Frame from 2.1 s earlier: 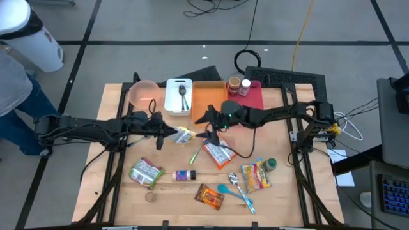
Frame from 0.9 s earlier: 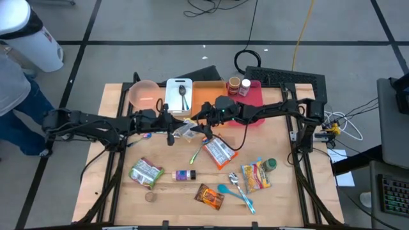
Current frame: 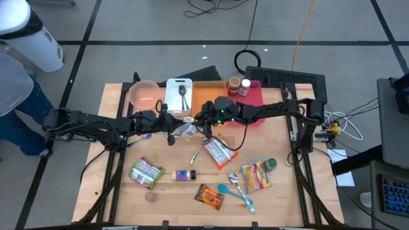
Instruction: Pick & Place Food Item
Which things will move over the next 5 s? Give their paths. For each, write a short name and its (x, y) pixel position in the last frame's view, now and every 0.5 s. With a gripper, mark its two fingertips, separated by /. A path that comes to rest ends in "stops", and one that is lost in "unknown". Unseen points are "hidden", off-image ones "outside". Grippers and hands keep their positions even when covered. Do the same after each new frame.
yellow snack bag: (187, 129) (187, 129) (190, 124) (197, 112) (207, 97) (214, 87) (209, 87) (208, 89) (211, 89) (215, 89) (219, 89)
robot's left gripper: (187, 122)/(187, 122) (187, 121)/(187, 122) (190, 118)/(191, 125) (183, 112)/(185, 122) (170, 110)/(171, 120) (170, 110)/(172, 120) (170, 111)/(171, 121) stops
robot's right gripper: (192, 123)/(192, 120) (192, 122)/(192, 122) (194, 119)/(194, 119) (204, 103)/(204, 103) (214, 90)/(214, 90) (218, 83)/(218, 83) (210, 82)/(210, 82) (208, 85)/(208, 85) (215, 85)/(215, 85) (219, 84)/(219, 84) (221, 81)/(221, 81)

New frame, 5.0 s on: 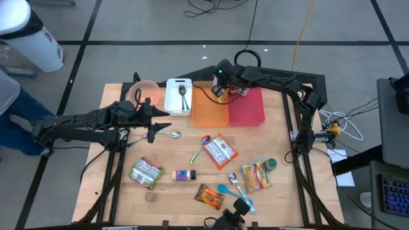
robot's left gripper: (170, 114)/(172, 123) (170, 114)/(172, 123) (173, 116)/(174, 125) (175, 116)/(176, 125) (175, 116)/(176, 125) (175, 116)/(176, 125) (175, 116)/(176, 125) (175, 116)/(176, 125) (171, 113)/(172, 122) (159, 124)/(159, 133) (163, 132)/(163, 141)
robot's right gripper: (221, 81)/(221, 81) (222, 80)/(222, 80) (221, 83)/(221, 83) (221, 83)/(221, 83) (221, 83)/(221, 83) (220, 84)/(222, 82) (217, 84)/(222, 80) (217, 81)/(223, 75) (210, 83)/(215, 76) (196, 116)/(199, 107) (203, 140)/(203, 131)

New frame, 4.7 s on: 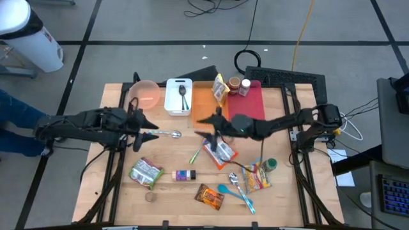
silver spoon: (166, 133) (166, 133) (166, 133) (166, 133) (166, 133) (169, 136) (174, 139) (178, 143) stops
small iridescent purple spoon: (139, 140) (139, 140) (139, 140) (139, 140) (139, 140) (142, 144) (145, 149) (148, 153) stops
robot's left gripper: (160, 129)/(160, 138) (164, 133)/(166, 141) (158, 129)/(161, 137) (160, 127)/(163, 135) (163, 128)/(165, 136) (164, 130)/(166, 136) (168, 137)/(168, 138) (175, 137)/(175, 137) (174, 133)/(174, 135) (174, 136)/(173, 146) (173, 137)/(172, 146)
robot's right gripper: (195, 131)/(197, 122) (203, 142)/(204, 132) (204, 147)/(204, 138) (204, 149)/(204, 139) (204, 148)/(204, 139) (203, 140)/(204, 131) (204, 134)/(205, 125) stops

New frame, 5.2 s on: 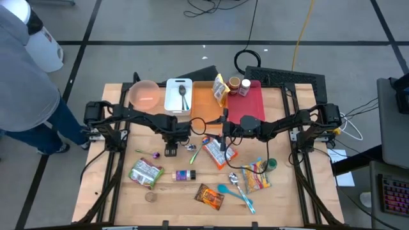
silver spoon: (181, 144) (178, 136) (178, 130) (186, 130) (188, 136) (190, 137) (191, 135) (191, 132) (194, 129) (195, 125) (198, 122)
robot's left gripper: (174, 138)/(173, 144) (170, 141)/(170, 142) (168, 130)/(168, 131) (178, 133)/(179, 134) (183, 141)/(183, 141) (184, 142)/(185, 142) (184, 142)/(185, 143) (192, 139)/(192, 144) (194, 120)/(192, 130) (190, 105)/(188, 117) (187, 104)/(186, 116)
robot's right gripper: (204, 133)/(205, 123) (204, 133)/(205, 123) (204, 134)/(204, 124) (202, 136)/(201, 128) (203, 135)/(200, 129) (203, 134)/(201, 129) (204, 130)/(204, 130) (204, 130)/(204, 130) (207, 130)/(207, 130) (205, 132)/(205, 132) (206, 133)/(206, 133)

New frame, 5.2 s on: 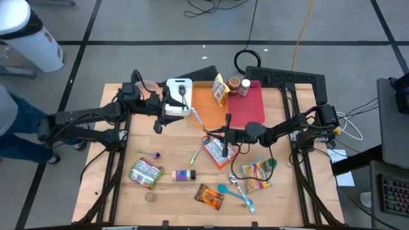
robot's left gripper: (187, 106)/(184, 118) (196, 109)/(193, 120) (194, 109)/(192, 119) (195, 113)/(193, 123) (193, 115)/(192, 122) (194, 116)/(194, 120) (193, 118)/(192, 121) (193, 117)/(192, 121) (193, 119)/(192, 122) (194, 119)/(194, 120) (194, 118)/(193, 119)

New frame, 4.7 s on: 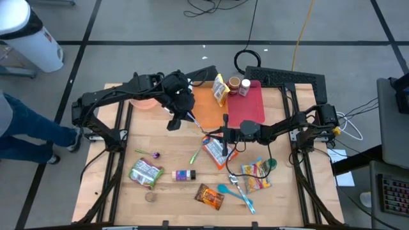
silver spoon: (196, 123) (194, 121) (188, 112) (181, 100) stops
robot's left gripper: (194, 119)/(193, 120) (192, 117)/(192, 118) (188, 112)/(187, 113) (179, 94)/(179, 95) (178, 92)/(178, 94) (177, 91)/(178, 92) (180, 95)/(180, 97) (179, 93)/(179, 94) (180, 92)/(180, 95) (180, 94)/(181, 97) (179, 95)/(180, 98)
robot's right gripper: (206, 134)/(206, 134) (205, 135)/(206, 132) (205, 136)/(206, 126) (205, 135)/(207, 123) stops

